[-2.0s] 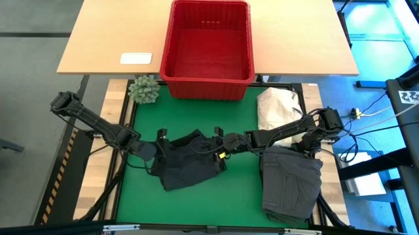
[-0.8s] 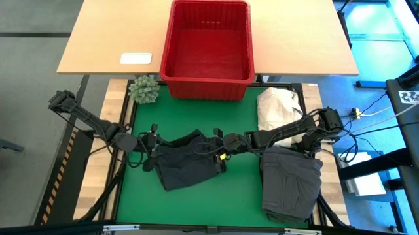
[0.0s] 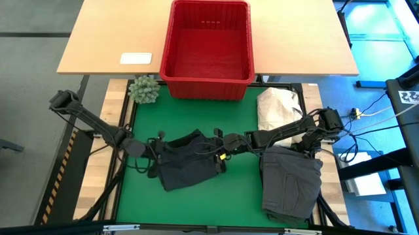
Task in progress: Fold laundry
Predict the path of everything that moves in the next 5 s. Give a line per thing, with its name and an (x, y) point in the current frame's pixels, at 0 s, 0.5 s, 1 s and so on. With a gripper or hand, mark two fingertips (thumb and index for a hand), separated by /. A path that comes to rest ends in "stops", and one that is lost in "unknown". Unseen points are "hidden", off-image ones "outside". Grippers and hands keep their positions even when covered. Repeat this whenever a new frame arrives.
left gripper: (175, 151)/(172, 163) (178, 158)/(174, 168) (172, 163)/(168, 173) (169, 167)/(163, 177) (167, 168)/(162, 178) (167, 170)/(162, 179) (168, 174)/(163, 183) (169, 178)/(164, 186) (170, 178)/(165, 186) (170, 179)/(165, 187) (170, 183)/(166, 189)
right gripper: (205, 148)/(207, 158) (205, 148)/(207, 158) (205, 150)/(208, 160) (209, 159)/(212, 168) (209, 163)/(213, 173) (210, 164)/(213, 174) (212, 168)/(216, 177) (213, 171)/(217, 179) stops

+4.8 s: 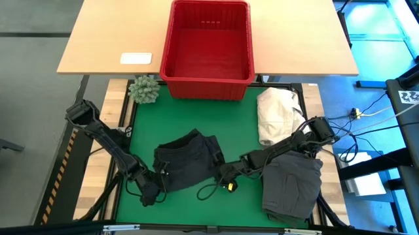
dark navy folded garment: (187, 161) (187, 161) (187, 161) (187, 160) (187, 165) (187, 168) (187, 169) (184, 168) (181, 162) (181, 159) (182, 157)
left gripper: (171, 181)/(167, 188) (168, 185)/(165, 190) (168, 189)/(166, 193) (168, 189)/(166, 192) (165, 194)/(164, 196) (163, 195)/(162, 198) (162, 191)/(160, 194) (166, 183)/(164, 186) (178, 174)/(177, 178) (192, 178)/(192, 189) (195, 174)/(190, 186)
right gripper: (212, 171)/(215, 178) (215, 174)/(217, 178) (215, 174)/(216, 177) (213, 174)/(214, 177) (214, 175)/(215, 178) (214, 175)/(215, 178) (213, 175)/(214, 178) (207, 167)/(208, 170) (202, 159)/(203, 161) stops

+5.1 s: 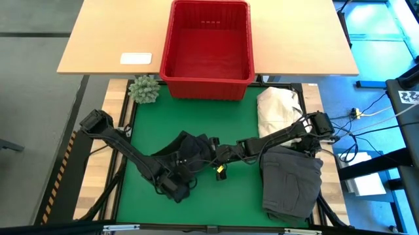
dark navy folded garment: (182, 157) (182, 157) (183, 154) (183, 152) (181, 153) (181, 153) (181, 154) (178, 156) (177, 157) (178, 151) (180, 140)
left gripper: (195, 173)/(190, 185) (194, 174)/(189, 185) (191, 170)/(185, 180) (189, 167)/(182, 176) (187, 168)/(181, 176) (186, 168)/(180, 176) (184, 170)/(178, 177) (179, 174)/(173, 181) (170, 174)/(166, 178) (164, 162)/(162, 165) (159, 143)/(158, 146)
right gripper: (202, 159)/(203, 161) (202, 159)/(203, 161) (203, 159)/(204, 161) (204, 158)/(205, 162) (203, 160)/(206, 168) (199, 162)/(203, 171) (196, 161)/(199, 169) (194, 164)/(196, 169) (194, 165)/(196, 168) (196, 158)/(197, 160) (198, 145)/(199, 148)

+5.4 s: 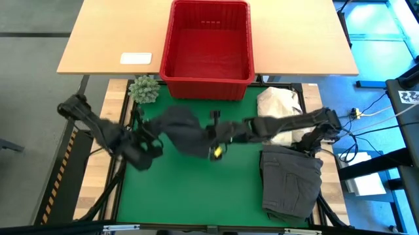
dark navy folded garment: (182, 131) (187, 95) (195, 67) (201, 48) (203, 40) (204, 43) (203, 45) (203, 47) (205, 68) (205, 75) (204, 78)
left gripper: (156, 128)/(155, 131) (163, 90)/(163, 93) (172, 58)/(173, 62) (181, 41)/(182, 44) (186, 35)/(187, 38) (188, 37)/(189, 40) (188, 38)/(188, 41) (188, 42)/(189, 45) (194, 63)/(193, 67) (191, 67)/(189, 74) (186, 67)/(183, 77)
right gripper: (200, 135)/(201, 138) (207, 96)/(207, 100) (217, 63)/(217, 66) (223, 43)/(223, 47) (224, 37)/(223, 40) (222, 39)/(221, 42) (221, 40)/(220, 43) (219, 45)/(218, 48) (217, 64)/(217, 68) (222, 67)/(224, 75) (226, 69)/(228, 80)
hand on the left: outside outside (122, 232)/(114, 223) (132, 212)/(124, 201) (141, 188)/(134, 177) (145, 182)/(140, 172) (145, 181)/(139, 170) (149, 182)/(144, 172) (150, 196)/(143, 187) (142, 210)/(135, 201) (136, 218)/(128, 210)
hand on the right: outside outside (245, 232)/(251, 221) (248, 210)/(253, 198) (248, 188)/(254, 176) (247, 184)/(252, 173) (247, 182)/(252, 171) (244, 183)/(249, 172) (247, 195)/(254, 186) (251, 209)/(259, 200) (258, 217)/(266, 208)

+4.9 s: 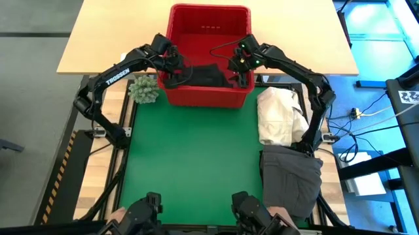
grey folded trousers: (291, 181) (291, 181) (291, 181) (291, 181) (291, 181) (291, 181) (291, 181) (291, 181) (287, 180) (276, 180) (278, 177)
left gripper: (187, 67)/(184, 76) (182, 70)/(180, 80) (185, 100)/(185, 110) (189, 127)/(188, 136) (190, 137)/(189, 145) stops
right gripper: (227, 69)/(229, 79) (222, 71)/(224, 82) (213, 101)/(215, 111) (212, 134)/(215, 143) (239, 157)/(245, 163) (256, 165)/(264, 170) (270, 171)/(280, 174) (281, 175)/(289, 178) (280, 177)/(286, 179) (270, 178)/(274, 179) (272, 174)/(277, 176)

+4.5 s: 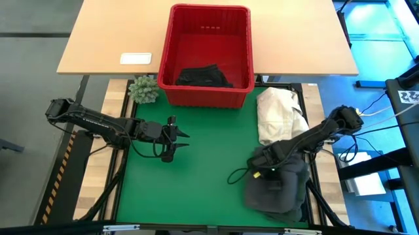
grey folded trousers: (276, 180) (278, 177) (280, 175) (280, 175) (280, 175) (282, 176) (279, 176) (257, 168) (235, 156) (228, 149) (227, 148)
dark green folded garment: (283, 187) (286, 187) (288, 186) (288, 186) (288, 186) (288, 186) (284, 184) (262, 175) (240, 163) (231, 156) (229, 155)
cream folded garment: (282, 118) (282, 118) (282, 118) (282, 118) (282, 118) (282, 118) (282, 118) (275, 115) (270, 111) stops
right gripper: (270, 178)/(274, 179) (272, 174)/(277, 176) (273, 171)/(282, 172) (283, 177)/(293, 180) (294, 191)/(304, 195) (295, 193)/(304, 196) (292, 193)/(298, 195) (271, 184)/(276, 187) (249, 175)/(254, 177) (242, 168)/(246, 170) (243, 166)/(250, 171)

